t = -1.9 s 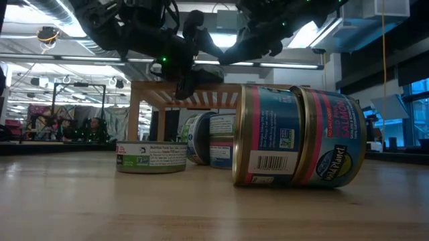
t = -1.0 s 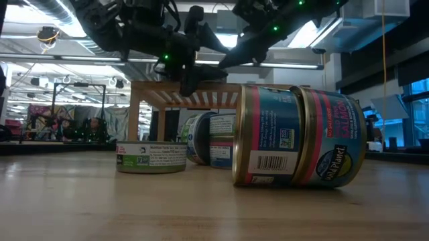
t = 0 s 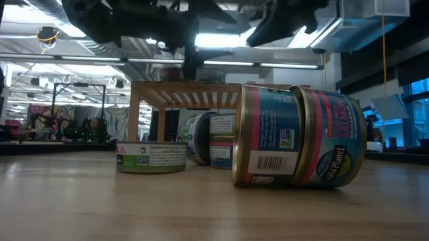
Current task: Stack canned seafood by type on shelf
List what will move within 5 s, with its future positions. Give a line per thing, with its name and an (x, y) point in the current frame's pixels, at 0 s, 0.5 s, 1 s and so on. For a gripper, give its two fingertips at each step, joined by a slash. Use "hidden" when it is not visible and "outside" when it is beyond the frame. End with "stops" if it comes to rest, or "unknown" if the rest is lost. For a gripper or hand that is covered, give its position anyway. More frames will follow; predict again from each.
green-label tuna can: (201, 138) (201, 138) (201, 138) (201, 138) (201, 138) (201, 138) (201, 138) (202, 138) (203, 138) (204, 139) (202, 94)
robot's left gripper: (233, 53)/(236, 23) (236, 38)/(243, 0) (188, 78)/(204, 55) (176, 108)/(193, 94) (181, 123)/(197, 113) (181, 126)/(198, 120) (187, 121)/(203, 114) (186, 135)/(202, 132) (191, 134)/(205, 133) (194, 134)/(202, 133) (192, 98)/(200, 91)
robot's right gripper: (251, 45)/(249, 43) (292, 35)/(289, 34) (304, 34)/(301, 35) (302, 38)/(298, 39) stops

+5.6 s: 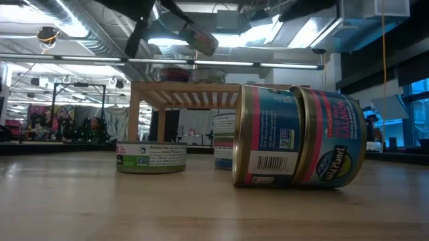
green-label tuna can: (199, 39) (201, 46) (203, 55) stops
robot's left gripper: (186, 38)/(193, 24) (189, 46)/(195, 33) (193, 58)/(198, 46) (196, 61)/(201, 48) (195, 64)/(201, 49) stops
robot's right gripper: (281, 19)/(278, 21) (243, 18)/(241, 16) (217, 30)/(218, 26) (209, 48)/(211, 44) (208, 51)/(209, 47) (208, 51)/(210, 47) (208, 51)/(210, 47) (208, 51)/(210, 47) (211, 52)/(213, 47) (217, 42)/(218, 39) (218, 47)/(219, 43)

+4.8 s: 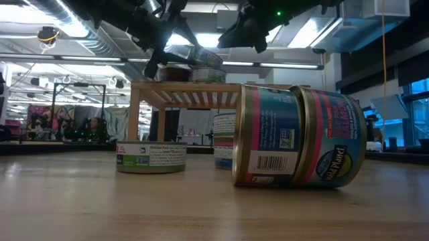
robot's left gripper: (196, 64)/(203, 49) (196, 64)/(202, 49) (196, 64)/(202, 49) (193, 69)/(200, 55) (194, 68)/(200, 54) (194, 69)/(201, 50) (192, 73)/(201, 52) (191, 74)/(201, 54) (195, 59)/(204, 37) (191, 67)/(201, 46) (191, 68)/(201, 47)

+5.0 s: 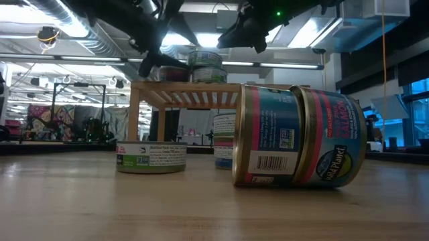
robot's left gripper: (191, 68)/(201, 47) (193, 59)/(202, 36) (189, 58)/(198, 36) (188, 63)/(197, 42) (191, 62)/(199, 41) (192, 24)/outside (188, 29)/(197, 0) (184, 24)/outside (170, 52)/(176, 20) (175, 78)/(181, 49) (200, 91)/(205, 73)
robot's right gripper: (218, 46)/(219, 43) (218, 47)/(219, 43) (218, 47)/(219, 43) (218, 46)/(219, 43) (219, 47)/(220, 43) (233, 33)/(234, 30) (267, 21)/(265, 20) (297, 22)/(292, 22) (298, 17)/(292, 20) (289, 22)/(281, 25) (318, 38)/(298, 44)

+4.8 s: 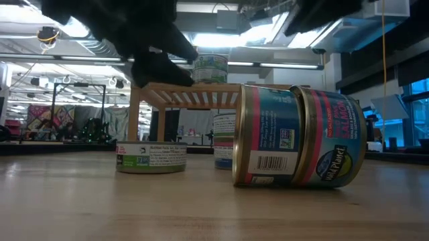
robot's left gripper: (193, 83)/(196, 59) (199, 105)/(215, 80) (200, 108)/(218, 81) (204, 115)/(221, 92) (206, 132)/(226, 107) (208, 131)/(223, 112) (210, 129)/(222, 114) (210, 130)/(222, 114) (210, 130)/(222, 114) (211, 128)/(220, 117) (211, 127)/(216, 122)
robot's right gripper: (302, 33)/(287, 36) (316, 62)/(295, 64) (304, 77)/(288, 78) (300, 93)/(288, 95) (290, 115)/(281, 111) (286, 115)/(280, 117) (281, 111)/(286, 132) (277, 106)/(286, 132) (275, 106)/(287, 133) (272, 108)/(285, 134) (271, 108)/(285, 134)

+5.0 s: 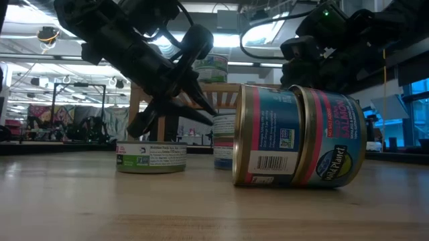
green-label tuna can: (237, 125) (233, 110) (237, 110) (237, 110) (237, 110) (237, 111) (238, 115) (237, 96) (234, 50) (238, 51) (243, 53)
robot's left gripper: (211, 127)/(216, 122) (210, 130)/(210, 129) (212, 128)/(212, 127) (212, 127)/(213, 127) (212, 127)/(213, 126) (212, 127)/(213, 126) (213, 126)/(213, 125) (210, 104)/(210, 103) (208, 50)/(208, 50) (207, 28)/(207, 28) (220, 29)/(220, 29)
robot's right gripper: (271, 108)/(285, 134) (271, 106)/(287, 134) (259, 82)/(274, 114) (256, 81)/(273, 112) (251, 79)/(268, 110) (236, 81)/(253, 114) (242, 91)/(251, 109) (242, 76)/(249, 95) (241, 37)/(244, 53) (248, 38)/(250, 52) (250, 46)/(252, 59)

